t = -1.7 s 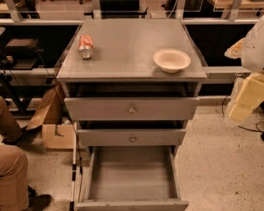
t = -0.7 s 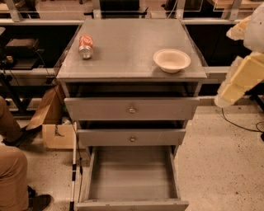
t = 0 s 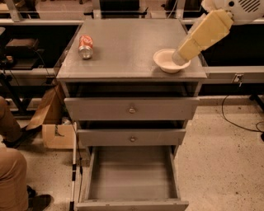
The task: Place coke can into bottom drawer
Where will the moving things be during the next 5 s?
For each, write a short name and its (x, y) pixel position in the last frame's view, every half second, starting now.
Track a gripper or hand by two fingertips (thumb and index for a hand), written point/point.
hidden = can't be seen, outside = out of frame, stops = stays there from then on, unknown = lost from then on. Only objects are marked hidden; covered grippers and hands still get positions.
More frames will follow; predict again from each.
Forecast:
robot gripper: (177, 60)/(202, 8) (173, 60)/(204, 11) (144, 61)/(175, 17) (103, 60)/(133, 22) (85, 55)/(115, 21) (77, 51)/(111, 21) (67, 50)/(111, 23) (61, 50)/(111, 29) (68, 46)/(112, 35) (68, 45)/(112, 35) (65, 43)/(109, 35)

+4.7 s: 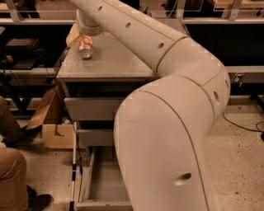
red coke can: (86, 47) (86, 47) (86, 47) (86, 47) (86, 47) (88, 46) (93, 46) (97, 46) (105, 47) (111, 48) (114, 48)
robot gripper: (68, 45)/(112, 35) (63, 42)/(107, 35) (58, 38)/(102, 34) (58, 37)/(99, 35) (68, 40)/(97, 40) (79, 42)/(98, 44) (85, 43)/(102, 46) (90, 44)/(107, 47) (97, 46)/(115, 48) (102, 47)/(119, 47) (105, 48)/(121, 45)

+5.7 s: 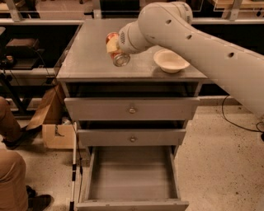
red coke can: (118, 49) (121, 59) (124, 69) (130, 83) (140, 103) (137, 115) (135, 121) (134, 132) (134, 137) (134, 144) (131, 151)
robot gripper: (108, 48)/(123, 43) (111, 59)/(125, 54) (115, 69)/(127, 64) (121, 82)/(132, 78) (132, 102)/(141, 99) (129, 114)/(139, 111) (127, 120)/(137, 117) (126, 132)/(136, 129) (127, 137)/(137, 134) (127, 143)/(136, 141) (124, 150)/(133, 148)

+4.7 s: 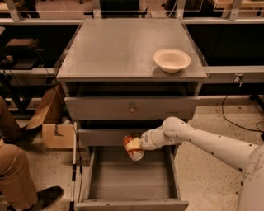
red coke can: (133, 148) (130, 153) (126, 156) (124, 158) (123, 162) (127, 167) (130, 170) (132, 173) (132, 175) (131, 178) (132, 179)
robot gripper: (127, 147)/(136, 145) (123, 152)/(132, 150) (120, 155)/(128, 152) (118, 157)/(126, 155) (118, 160)/(126, 158) (122, 166)/(130, 164) (126, 169)/(133, 167) (128, 171)/(135, 170) (127, 174)/(134, 172) (127, 176)/(134, 175) (126, 177)/(134, 176)
human hand: outside (1, 147)/(9, 148) (1, 154)/(9, 154) (1, 163)/(9, 162) (1, 169)/(9, 168) (1, 171)/(9, 170) (1, 173)/(11, 172) (2, 178)/(15, 177) (4, 186)/(20, 185) (5, 190)/(22, 189) (5, 186)/(23, 188)

